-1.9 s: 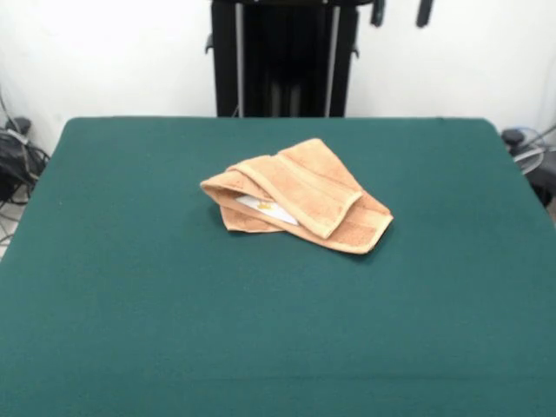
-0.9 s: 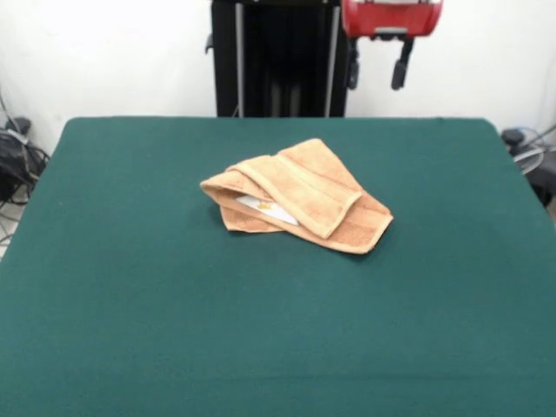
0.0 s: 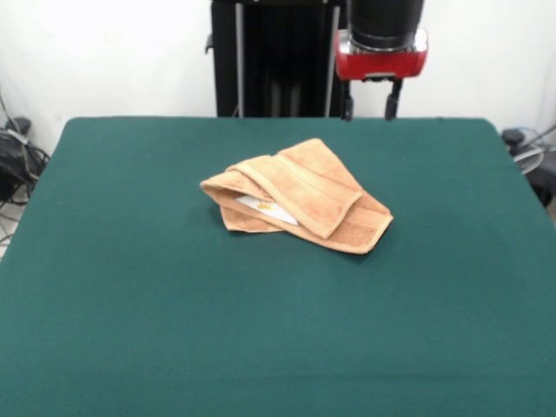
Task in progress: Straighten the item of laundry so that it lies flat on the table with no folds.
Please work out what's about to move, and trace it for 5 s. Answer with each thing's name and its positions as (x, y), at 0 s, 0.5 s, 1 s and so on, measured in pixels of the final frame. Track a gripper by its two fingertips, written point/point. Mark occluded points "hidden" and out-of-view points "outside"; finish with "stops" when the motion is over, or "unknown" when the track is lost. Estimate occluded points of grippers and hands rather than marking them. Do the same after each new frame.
gripper: (387, 119)/(356, 121) (385, 131)/(354, 133) (374, 141)/(342, 142) (372, 152)/(339, 154) (375, 165)/(341, 167) (372, 182)/(339, 185) (365, 187)/(333, 189) (364, 187)/(332, 190) (357, 191)/(327, 194) (357, 199)/(326, 202) (358, 210)/(328, 214)

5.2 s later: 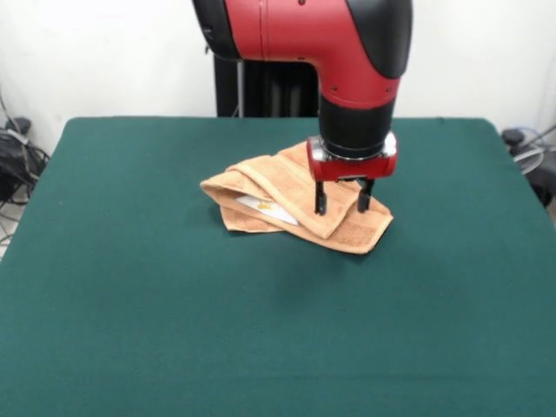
orange towel: (301, 198) (301, 198) (301, 198) (301, 198) (302, 198) (303, 198) (303, 198) (303, 197) (302, 194) (305, 189) (312, 182)
gripper: (359, 210)/(329, 214) (362, 211)/(332, 214) (362, 218)/(334, 221) (362, 219)/(334, 222) (355, 219)/(340, 221) (348, 220)/(348, 220) (348, 218)/(348, 218) (349, 194)/(349, 194) (350, 175)/(350, 175) (360, 117)/(360, 117) (375, 84)/(375, 84)

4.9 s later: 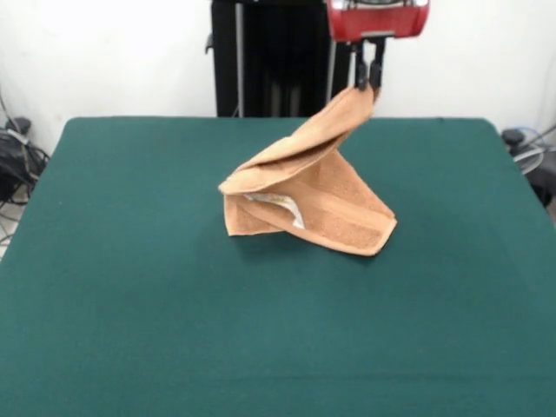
orange towel: (311, 182) (317, 179) (324, 174) (347, 160) (374, 147) (381, 145) (380, 145) (370, 148) (337, 162) (322, 170) (323, 175)
gripper: (367, 91)/(367, 91) (382, 82)/(382, 82) (391, 74)/(391, 74) (405, 26)/(405, 26) outside outside outside outside outside (326, 9)/(326, 9) (340, 10)/(340, 10)

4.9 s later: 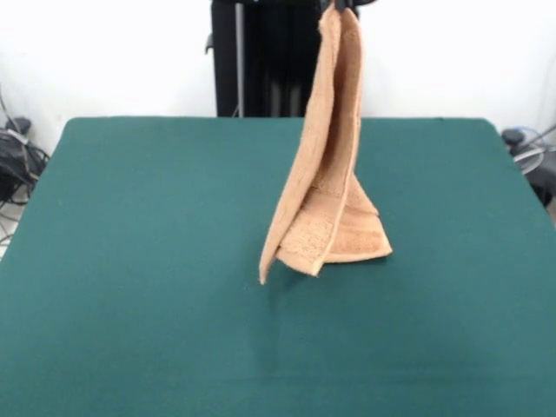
orange towel: (324, 170) (320, 194) (302, 237) stops
gripper: (335, 10)/(335, 10) (363, 10)/(343, 13) (382, 12)/(336, 20) (391, 20)/(345, 28) (439, 44)/(395, 52) (436, 93)/(396, 101) (421, 129)/(385, 136) (418, 145)/(383, 152) (419, 152)/(383, 159) (397, 175)/(359, 181) (354, 197)/(317, 202)

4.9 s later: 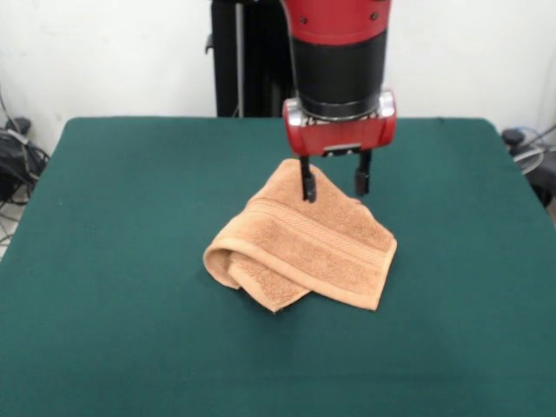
gripper: (360, 193)/(323, 198) (345, 207)/(309, 213) (340, 210)/(306, 215) (342, 219)/(308, 225) (343, 227)/(310, 233) (343, 228)/(310, 233) (358, 239)/(325, 245) (360, 246)/(329, 252) (360, 246)/(329, 252) (345, 249)/(344, 249) (351, 249)/(351, 249)

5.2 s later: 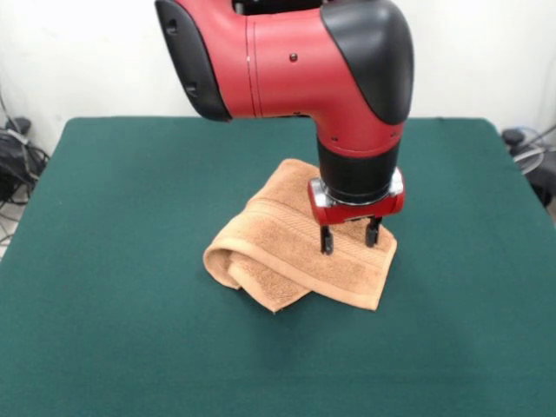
gripper: (357, 247)/(345, 250) (367, 245)/(335, 252) (367, 248)/(336, 255) (369, 256)/(339, 263) (349, 261)/(349, 262) (349, 262)/(349, 262) (368, 259)/(339, 265) (368, 259)/(338, 265) (370, 257)/(339, 263) (369, 253)/(336, 259) (373, 257)/(340, 263)

